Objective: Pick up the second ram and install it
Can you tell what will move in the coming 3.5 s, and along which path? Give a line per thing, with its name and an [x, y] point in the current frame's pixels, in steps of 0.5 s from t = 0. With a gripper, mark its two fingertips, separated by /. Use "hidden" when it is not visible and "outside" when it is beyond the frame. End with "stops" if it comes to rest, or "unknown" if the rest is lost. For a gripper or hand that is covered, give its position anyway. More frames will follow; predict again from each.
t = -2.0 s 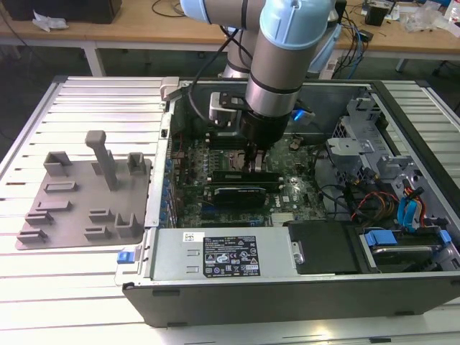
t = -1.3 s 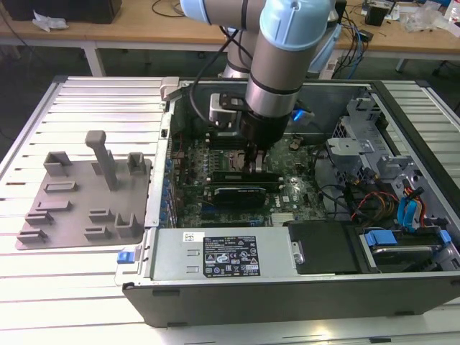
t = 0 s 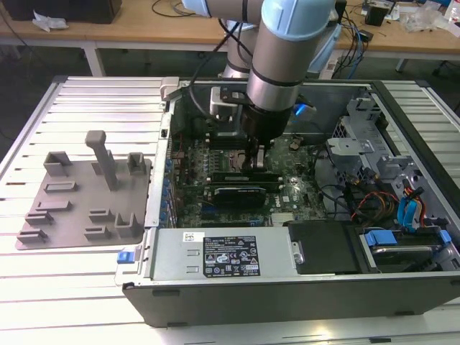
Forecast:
gripper: [245, 176]/[245, 180] [246, 164]/[246, 164] [246, 162]/[246, 162] [250, 162]/[250, 162] [269, 168]/[269, 168] [273, 177]/[273, 177] [273, 181]/[273, 181] [272, 177]/[272, 177]

